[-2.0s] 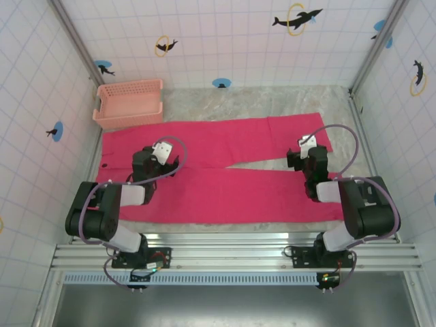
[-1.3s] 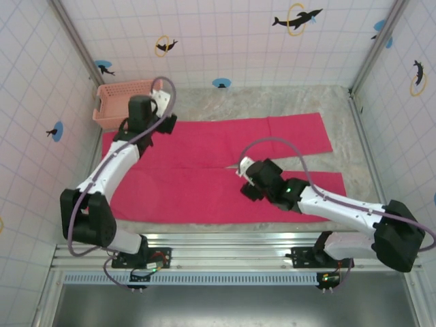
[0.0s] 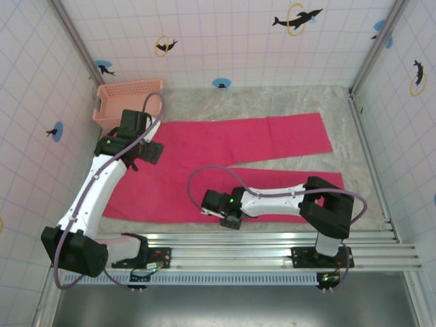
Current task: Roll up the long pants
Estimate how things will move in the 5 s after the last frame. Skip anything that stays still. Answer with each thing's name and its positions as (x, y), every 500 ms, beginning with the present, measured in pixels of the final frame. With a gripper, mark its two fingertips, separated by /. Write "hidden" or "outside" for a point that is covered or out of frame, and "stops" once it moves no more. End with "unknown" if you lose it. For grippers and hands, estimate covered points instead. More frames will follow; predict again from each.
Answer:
pink long pants: (215, 172) (215, 166) (218, 164) (218, 163) (218, 161) (216, 157) (214, 152) (213, 151) stops
robot's left gripper: (131, 138)/(156, 150) (137, 148)/(160, 161) (151, 167)/(171, 183) (165, 174)/(183, 191) (171, 181)/(176, 185) (159, 144)/(160, 145) (166, 124)/(166, 124) (157, 128)/(167, 138) stops
robot's right gripper: (231, 218)/(233, 210) (234, 186)/(234, 185) (228, 165)/(229, 165) (225, 152)/(226, 151) (227, 146)/(228, 145) (230, 144)/(231, 143) (230, 127)/(230, 127) (234, 125)/(245, 119) (253, 138)/(268, 127) (254, 203)/(266, 193) (256, 216)/(268, 207)

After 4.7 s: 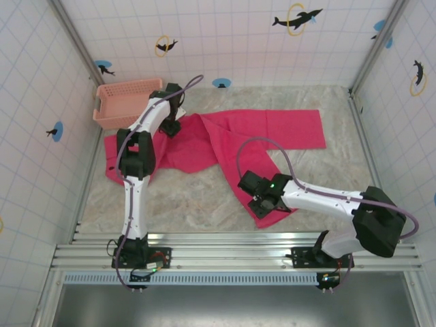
pink long pants: (211, 150) (211, 150) (211, 150) (210, 146) (210, 142) (211, 139) stops
robot's left gripper: (157, 125)/(170, 136) (157, 125)/(170, 136) (157, 125)/(171, 136) (155, 122)/(169, 133) (154, 122)/(168, 133) (156, 120)/(170, 131) (157, 124)/(170, 135) (153, 124)/(169, 137) (131, 124)/(151, 139) (140, 157)/(154, 175) (141, 178)/(150, 189)
robot's right gripper: (256, 209)/(268, 200) (255, 221)/(266, 212) (258, 224)/(263, 220) (292, 167)/(294, 166) (308, 131)/(310, 131) (318, 107)/(320, 106) (323, 98)/(325, 98) (317, 103)/(332, 102) (287, 111)/(302, 109) (273, 117)/(287, 117) (271, 125)/(285, 125)

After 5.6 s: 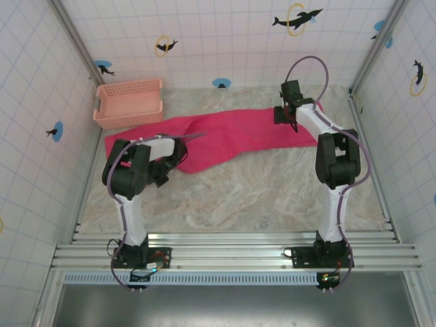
pink long pants: (213, 138) (213, 138) (213, 138) (213, 138) (213, 138) (213, 138) (219, 143) (232, 150) (244, 155) (248, 157) (250, 157)
robot's left gripper: (142, 184)/(142, 184) (142, 181)/(142, 181) (133, 150)/(139, 152) (80, 113)/(110, 111) (109, 135)/(134, 133) (140, 154)/(161, 154) (149, 156)/(169, 157) (163, 157)/(184, 161) (183, 164)/(203, 172) (168, 146)/(184, 162) (179, 185)/(187, 197)
robot's right gripper: (277, 117)/(291, 116) (276, 123)/(290, 122) (217, 152)/(229, 146) (163, 187)/(166, 173) (226, 140)/(237, 132) (254, 129)/(268, 124) (268, 138)/(281, 135) (293, 149)/(307, 147) (313, 152)/(327, 152) (309, 148)/(324, 147) (307, 144)/(321, 144)

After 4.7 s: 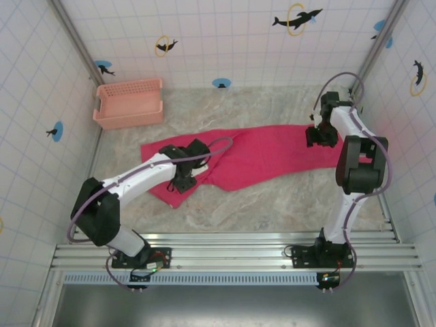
pink long pants: (250, 157) (250, 157) (250, 157) (249, 157) (248, 156) (247, 155) (245, 155) (245, 155) (242, 155) (236, 156) (234, 157)
robot's left gripper: (175, 173)/(183, 185) (179, 191)/(187, 201) (174, 200)/(179, 207) (174, 200)/(174, 200) (151, 144)/(151, 144) (136, 149)/(139, 151) (144, 141)/(166, 150) (172, 157)/(193, 160) (152, 162)/(173, 161) (136, 168)/(157, 165) (136, 167)/(157, 165)
robot's right gripper: (308, 146)/(322, 145) (307, 143)/(321, 143) (309, 139)/(324, 139) (308, 138)/(322, 138) (300, 140)/(314, 140) (297, 149)/(312, 148) (321, 152)/(338, 157) (323, 152)/(340, 158) (327, 160)/(342, 169) (340, 167)/(352, 180) (344, 164)/(353, 178)

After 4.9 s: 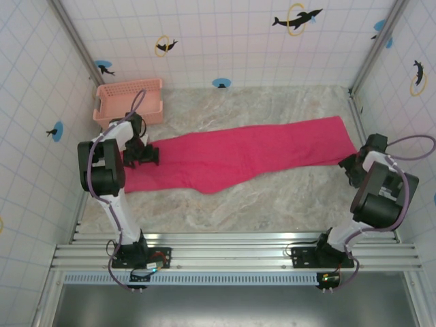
pink long pants: (234, 157) (234, 157) (233, 156) (233, 157) (238, 155) (244, 153) (249, 151) (258, 151) (241, 156) (225, 160) (219, 161)
robot's left gripper: (136, 167)/(157, 165) (136, 168)/(158, 165) (137, 168)/(159, 166) (144, 168)/(165, 168) (187, 148)/(208, 150) (232, 152)/(251, 152) (254, 154)/(274, 150) (250, 148)/(268, 140) (151, 144)/(167, 131) (148, 161)/(164, 149) (148, 165)/(163, 152)
robot's right gripper: (342, 167)/(352, 181) (346, 154)/(353, 168) (342, 143)/(348, 153) (337, 146)/(338, 147) (335, 120)/(336, 121) (336, 101)/(338, 103) (336, 85)/(337, 87) (321, 77)/(323, 78) (249, 96)/(251, 96) (187, 120)/(188, 120) (163, 148)/(165, 148)

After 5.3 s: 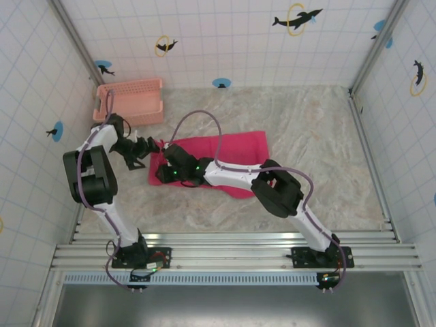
pink long pants: (215, 162) (215, 162) (215, 163) (215, 163) (216, 163) (226, 164) (231, 166) (227, 165) (225, 164) (222, 162) (220, 160)
robot's left gripper: (145, 166)/(161, 152) (123, 151)/(143, 139) (163, 168)/(183, 162) (166, 172)/(187, 167) (175, 154)/(195, 152) (213, 130)/(231, 123) (228, 126)/(244, 120) (190, 102)/(204, 94) (176, 122)/(194, 119) (172, 149)/(191, 148) (173, 159)/(192, 167)
robot's right gripper: (157, 173)/(164, 172) (176, 153)/(188, 152) (270, 139)/(283, 141) (258, 156)/(265, 157) (261, 173)/(263, 173) (244, 200)/(248, 200) (225, 192)/(241, 189) (248, 211)/(257, 195) (247, 217)/(248, 200) (242, 209)/(242, 206) (222, 195)/(222, 194)

